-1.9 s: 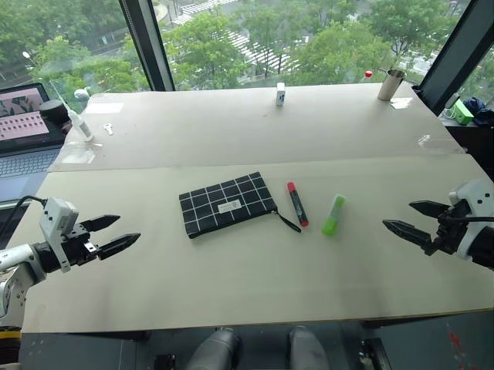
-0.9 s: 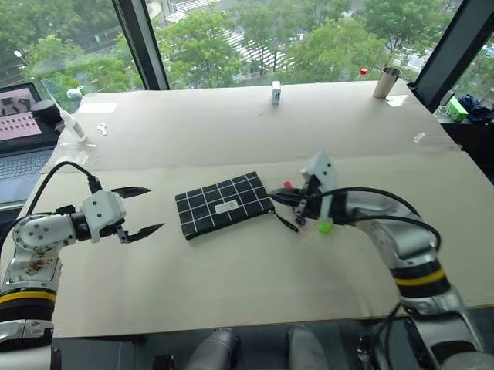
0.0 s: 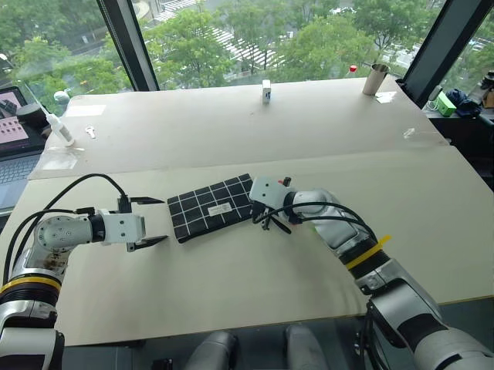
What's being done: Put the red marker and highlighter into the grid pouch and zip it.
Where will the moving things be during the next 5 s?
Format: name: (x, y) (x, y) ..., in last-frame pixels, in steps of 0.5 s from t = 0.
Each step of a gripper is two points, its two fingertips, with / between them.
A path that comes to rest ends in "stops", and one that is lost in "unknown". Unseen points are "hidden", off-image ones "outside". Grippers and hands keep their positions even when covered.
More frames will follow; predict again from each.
black grid pouch: (216, 207) (215, 208) (220, 206) (225, 203) (229, 202) (230, 202) (229, 203) (227, 203) (228, 198) (228, 192) (232, 193)
left gripper: (165, 202)/(169, 236) (192, 193)/(193, 230) (195, 204)/(197, 225) (198, 214)/(201, 220) (199, 212)/(202, 218) (199, 211)/(202, 218) (200, 211)/(203, 218) (200, 210)/(203, 217) (202, 210)/(205, 217) stops
right gripper: (250, 203)/(250, 208) (249, 205)/(249, 210) (277, 177)/(267, 186) (304, 150)/(285, 161) (301, 188)/(282, 203) (284, 201)/(271, 213) (271, 207)/(264, 214) (255, 215)/(253, 218) (238, 216)/(236, 219) (220, 216)/(218, 220) (217, 229)/(216, 233)

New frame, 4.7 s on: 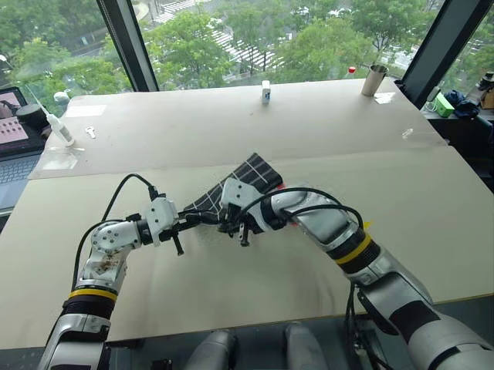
black grid pouch: (232, 192) (232, 193) (232, 195) (230, 200) (232, 200) (231, 199) (229, 200) (225, 203) (228, 203) (231, 204) (232, 204)
green highlighter: hidden hidden (327, 214) hidden (327, 214) (327, 214) (327, 214) (323, 180) (290, 192) (280, 204) (288, 206)
left gripper: (205, 211)/(208, 217) (206, 211)/(208, 217) (206, 210)/(208, 216) (203, 208)/(206, 216) (201, 210)/(204, 217) (200, 210)/(203, 217) (198, 210)/(201, 217) (191, 212)/(194, 219) (196, 212)/(199, 219) (200, 215)/(204, 221) (201, 215)/(205, 222)
right gripper: (219, 227)/(218, 230) (216, 230)/(214, 234) (214, 228)/(211, 234) (236, 205)/(228, 220) (314, 184)/(304, 200) (327, 185)/(320, 210) (322, 206)/(320, 217) (323, 180)/(318, 187) (292, 186)/(288, 200) (285, 197)/(283, 210) (293, 198)/(291, 213)

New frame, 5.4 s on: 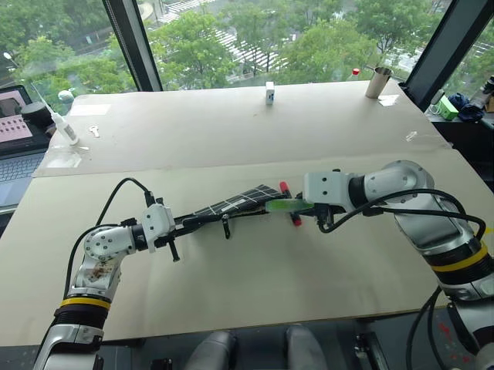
green highlighter: (289, 205) (263, 217) (270, 209) (261, 218) (278, 220) (278, 218) (252, 214) hidden hidden hidden hidden
left gripper: (201, 215)/(205, 222) (205, 220)/(208, 225) (206, 219)/(208, 224) (206, 220)/(208, 225) (206, 221)/(208, 226) (206, 221)/(208, 227) (208, 224)/(211, 229) (211, 223)/(213, 228) (206, 219)/(208, 225) (201, 214)/(204, 221) (201, 214)/(204, 221)
right gripper: (293, 198)/(292, 213) (265, 210)/(265, 222) (272, 203)/(272, 215) (269, 210)/(266, 226) (285, 212)/(284, 227) (285, 211)/(284, 226) (252, 208)/(252, 220) (240, 207)/(240, 219) (267, 195)/(264, 211) (293, 182)/(288, 203) (284, 203)/(283, 215)

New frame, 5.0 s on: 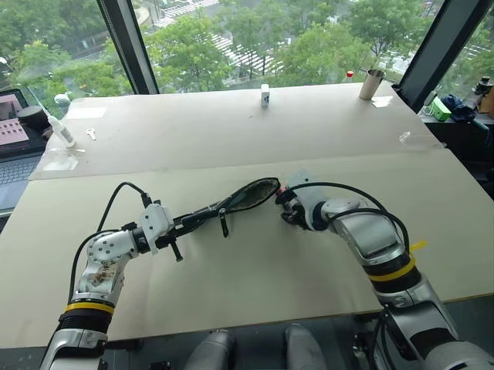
black grid pouch: (231, 202) (232, 202) (235, 204) (236, 206) (238, 207) (237, 205) (237, 204) (238, 202) (237, 201) (239, 203) (242, 206)
red-capped marker: (289, 206) (312, 145) (290, 211) (296, 207) (269, 207) hidden hidden hidden hidden hidden hidden
left gripper: (201, 214)/(204, 221) (201, 214)/(205, 221) (204, 216)/(207, 223) (207, 219)/(209, 225) (208, 220)/(211, 226) (208, 218)/(210, 224) (207, 216)/(210, 223) (207, 211)/(210, 219) (208, 210)/(211, 217) (209, 211)/(212, 219) (211, 215)/(214, 222)
right gripper: (284, 203)/(283, 215) (322, 151)/(318, 159) (304, 209)/(303, 215) (311, 203)/(310, 211) (275, 201)/(275, 209) (287, 209)/(284, 221) (299, 217)/(294, 233) (259, 225)/(251, 241) (226, 214)/(219, 226) (245, 210)/(242, 215) (282, 205)/(277, 214)

